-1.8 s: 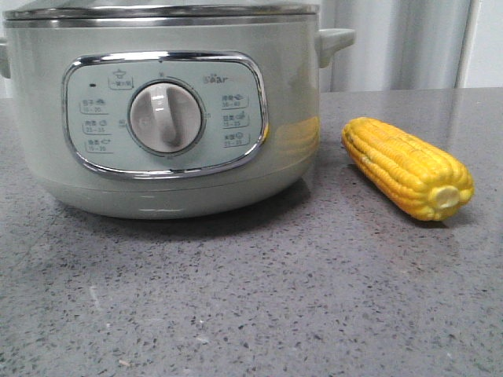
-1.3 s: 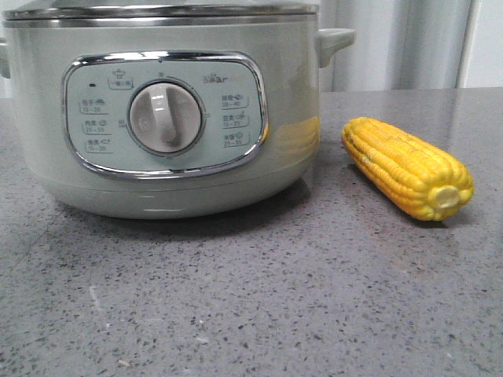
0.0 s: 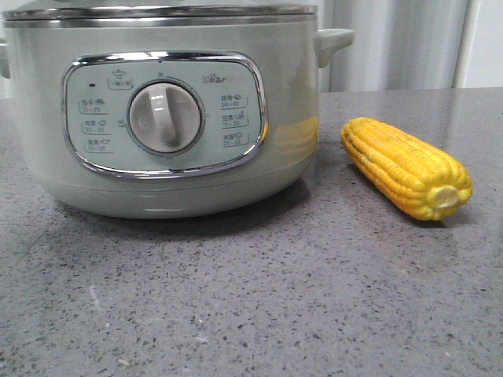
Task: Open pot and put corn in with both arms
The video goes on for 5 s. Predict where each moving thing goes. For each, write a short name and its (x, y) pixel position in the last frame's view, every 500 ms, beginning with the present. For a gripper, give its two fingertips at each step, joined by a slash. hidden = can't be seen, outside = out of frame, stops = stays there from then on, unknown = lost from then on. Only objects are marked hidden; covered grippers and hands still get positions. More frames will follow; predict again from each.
glass pot lid: (160, 9) (130, 4) hidden hidden hidden hidden (3, 154) (5, 168) (6, 174) stops

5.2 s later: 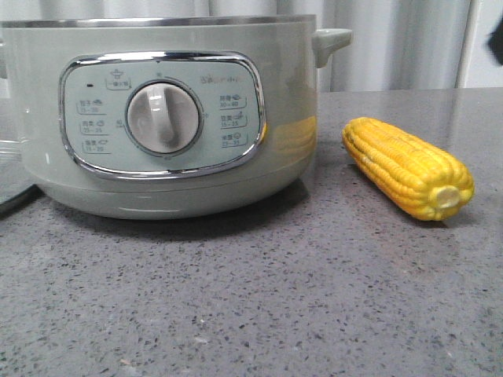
yellow corn cob: (407, 167) (407, 167) (407, 167) (409, 167) hidden hidden (214, 2) (197, 16) (179, 24) hidden hidden
right gripper: outside (388, 150)/(447, 158) (381, 173)/(443, 172) (392, 173)/(442, 170) outside outside outside (180, 18)/(230, 20) (170, 15)/(234, 20) (173, 10)/(237, 16) outside

